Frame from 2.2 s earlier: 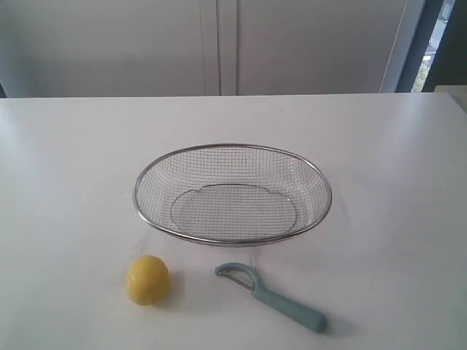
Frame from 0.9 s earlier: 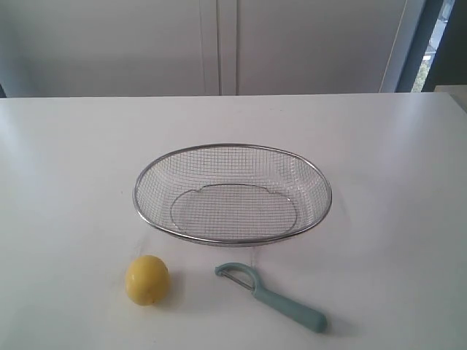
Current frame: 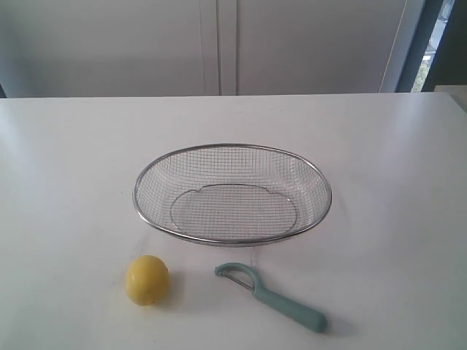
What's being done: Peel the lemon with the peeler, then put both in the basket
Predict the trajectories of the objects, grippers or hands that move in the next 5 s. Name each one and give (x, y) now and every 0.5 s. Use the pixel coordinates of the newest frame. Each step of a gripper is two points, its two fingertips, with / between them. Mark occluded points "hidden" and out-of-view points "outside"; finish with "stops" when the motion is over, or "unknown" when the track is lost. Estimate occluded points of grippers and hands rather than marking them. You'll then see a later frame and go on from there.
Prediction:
robot's right gripper: outside outside outside outside outside outside outside outside outside (443, 222)/(443, 222) (380, 244)/(380, 244)

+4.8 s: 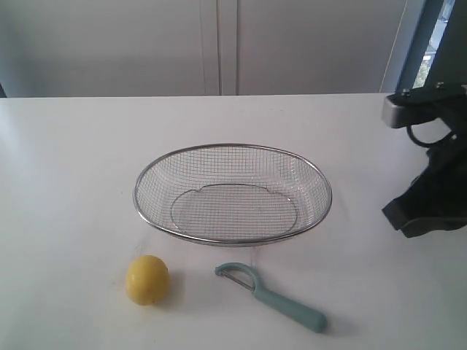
robot's right gripper: (404, 231)/(404, 231) (329, 243)/(329, 243) (288, 251)/(288, 251) (287, 255)/(287, 255) (267, 280)/(293, 247) (269, 290)/(295, 257) (261, 307)/(283, 265) (269, 317)/(290, 274) (275, 327)/(292, 290) (275, 332)/(293, 295) (274, 331)/(292, 295)

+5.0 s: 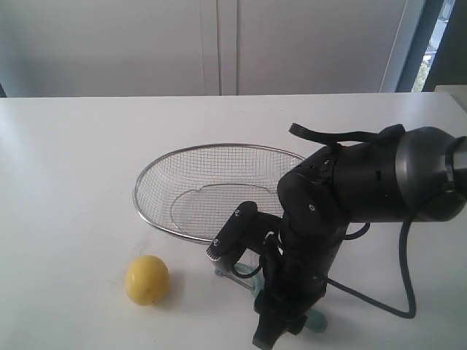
teal peeler: (271, 297) (271, 297) (271, 297) (271, 297) (271, 297) (272, 298) (273, 299) (270, 298) (261, 290) (270, 272) (308, 239)
robot's right gripper: (274, 331)/(292, 295) (272, 330)/(290, 294) (271, 330)/(290, 294) (277, 340)/(296, 303) (276, 337)/(296, 301) (283, 334)/(299, 305) (290, 338)/(306, 313) (295, 347)/(309, 323) (296, 340)/(308, 321) outside/(292, 326) (335, 300)/(343, 273)

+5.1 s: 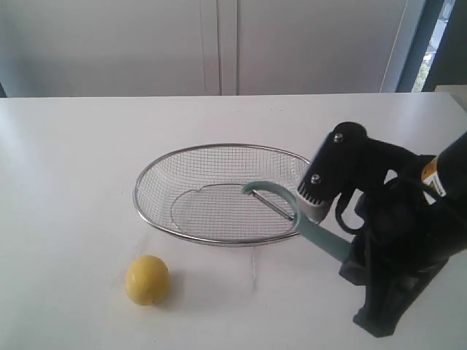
teal peeler: (315, 232) (320, 198) (316, 187) stops
robot's left gripper: outside outside outside outside outside outside outside outside outside (7, 83)/(10, 85) (50, 194)/(52, 196)
robot's right gripper: (346, 282)/(356, 258) (338, 242)/(354, 224) (336, 239)/(353, 222) stops

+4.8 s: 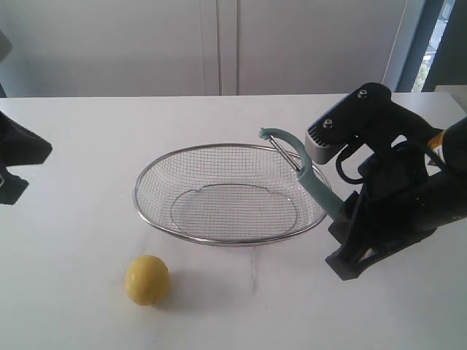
robot's left gripper: (42, 150)/(45, 152) (105, 252)/(106, 255) (119, 250)/(124, 257) (112, 245)/(118, 302) (141, 252)/(104, 318) (156, 241)/(112, 299) (165, 246)/(123, 303) (177, 246)/(151, 313) (148, 232)/(161, 291) (117, 235)/(150, 294) (126, 251)/(163, 303)

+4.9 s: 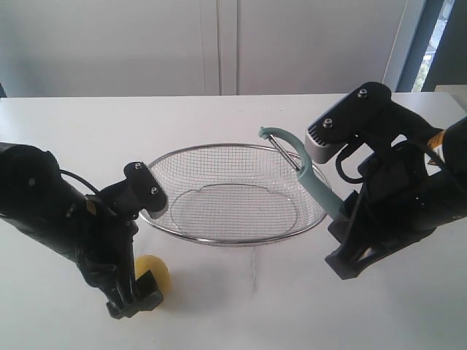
yellow lemon: (147, 280) (147, 280) (147, 280) (147, 280) (146, 277) (141, 276) (120, 254) (87, 200) (81, 178) (114, 178) (122, 174)
teal peeler: (315, 186) (315, 186) (315, 186) (315, 186) (315, 186) (315, 186) (315, 186) (306, 163) (264, 165) (217, 191) (197, 198)
robot's left gripper: (126, 249)/(162, 302) (130, 258)/(168, 308) (133, 257)/(172, 305) (132, 265)/(170, 313) (135, 267)/(168, 310) (137, 272)/(163, 307) (112, 257)/(128, 304) (92, 186)/(111, 240) (79, 159)/(102, 215) (129, 160)/(146, 222) (134, 166)/(150, 229)
robot's right gripper: (335, 237)/(351, 219) (335, 237)/(351, 219) (335, 237)/(351, 219) (335, 237)/(352, 220) (335, 237)/(352, 220) (335, 237)/(352, 220) (335, 237)/(352, 220) (325, 222)/(342, 206) (284, 215)/(301, 201) (230, 235)/(246, 223) (196, 250)/(213, 240)

